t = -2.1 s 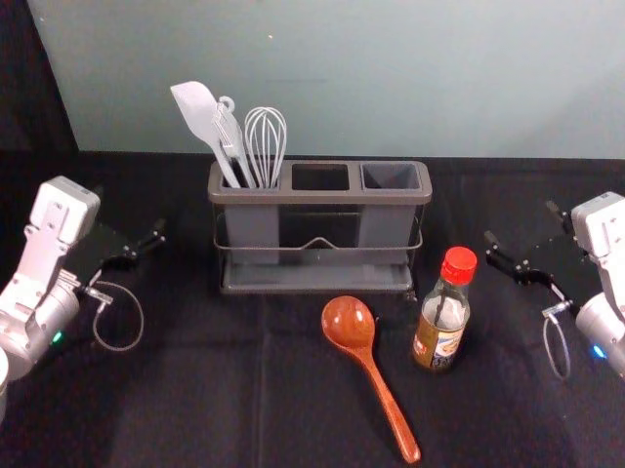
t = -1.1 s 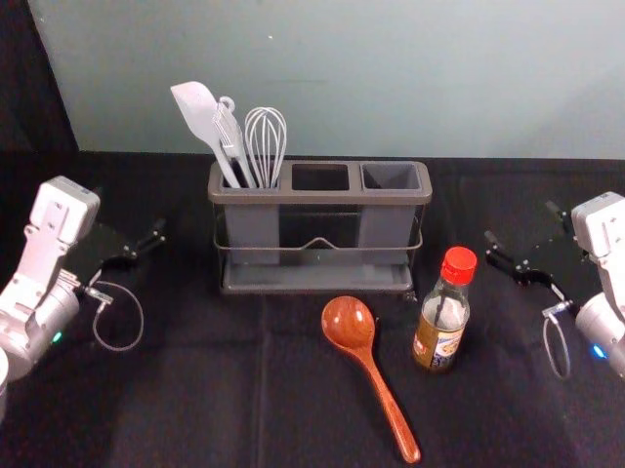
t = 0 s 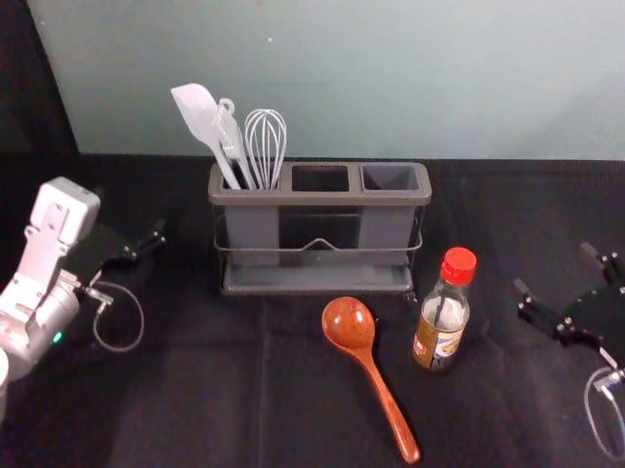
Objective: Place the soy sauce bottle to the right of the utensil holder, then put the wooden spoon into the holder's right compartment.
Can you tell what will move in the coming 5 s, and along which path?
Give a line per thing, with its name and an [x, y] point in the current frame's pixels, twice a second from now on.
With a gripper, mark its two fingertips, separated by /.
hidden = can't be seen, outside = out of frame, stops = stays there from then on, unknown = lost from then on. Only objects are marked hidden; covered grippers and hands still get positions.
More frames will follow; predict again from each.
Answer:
soy sauce bottle with red cap: [443, 312] [443, 312] [443, 312] [443, 312] [447, 310] [466, 302] [492, 236] [469, 224] [458, 222] [450, 222] [443, 226]
robot's right gripper: [518, 288]/[581, 252] [498, 317]/[557, 278] [444, 291]/[499, 254] [420, 278]/[469, 246] [430, 269]/[457, 252] [453, 258]/[475, 244] [480, 178]/[501, 167] [460, 178]/[482, 167] [451, 173]/[472, 164] [446, 173]/[467, 164] [437, 171]/[475, 155]

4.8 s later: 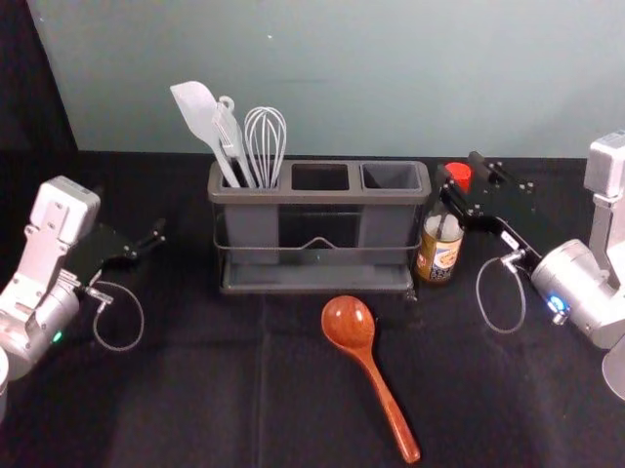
robot's right gripper: [439, 174]/[467, 162] [443, 161]/[498, 137] [419, 196]/[476, 161] [352, 302]/[401, 259] [332, 345]/[378, 303] [333, 342]/[380, 299] [340, 365]/[386, 322] [358, 370]/[408, 329] [340, 362]/[388, 325] [325, 347]/[374, 312] [323, 340]/[372, 308]

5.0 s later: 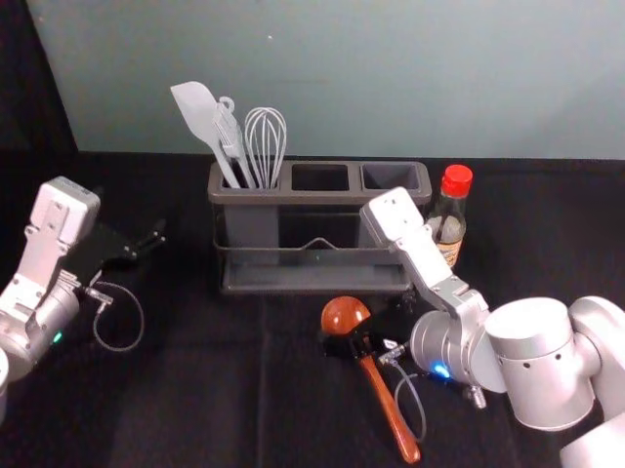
wooden spoon: [369, 368] [369, 368] [370, 367] [374, 361] [383, 339] [408, 290] [434, 254] [439, 251] [441, 241] [421, 174] [410, 104]
robot's right gripper: [323, 340]/[372, 308] [318, 342]/[367, 309] [320, 342]/[368, 308] [325, 335]/[366, 308] [326, 314]/[368, 281] [357, 246]/[409, 208] [399, 216]/[464, 177] [400, 216]/[465, 177] [401, 209]/[466, 171] [376, 135]/[436, 96] [363, 63]/[423, 24]

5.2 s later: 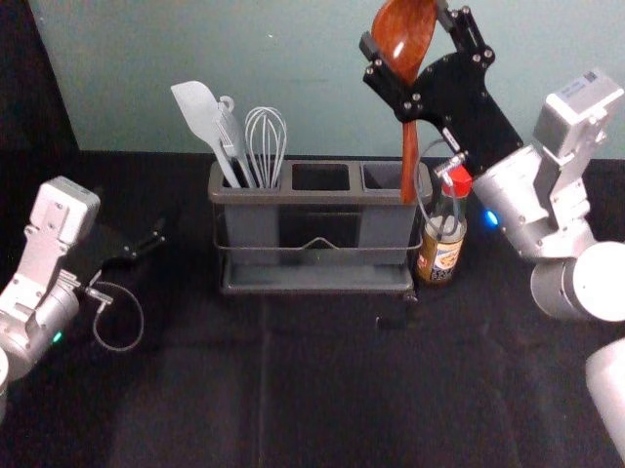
wooden spoon: [407, 77] [393, 78] [382, 88] [382, 133] [385, 153] [388, 171] [401, 177] stops
robot's right gripper: [365, 38]/outside [350, 19]/outside [341, 53]/[396, 17] [344, 101]/[396, 67] [350, 116]/[402, 81] [350, 106]/[415, 65] [351, 103]/[417, 63] [372, 82]/[444, 42] [477, 48]/[562, 15] [540, 87]/[621, 69] [523, 170]/[590, 157]

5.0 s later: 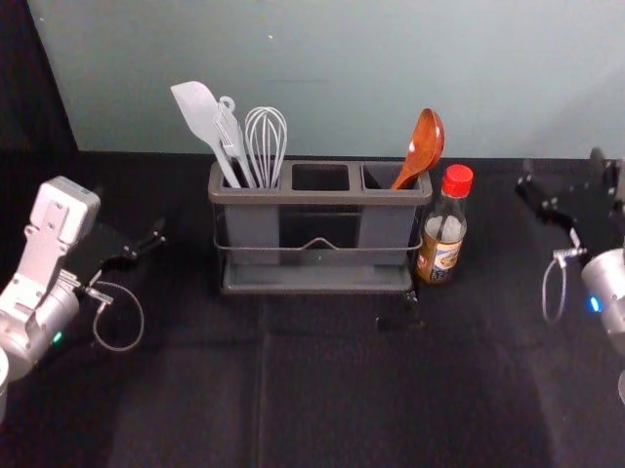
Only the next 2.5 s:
robot's right gripper: [523, 170]/[590, 157] [486, 213]/[545, 196] [479, 212]/[538, 194] stops

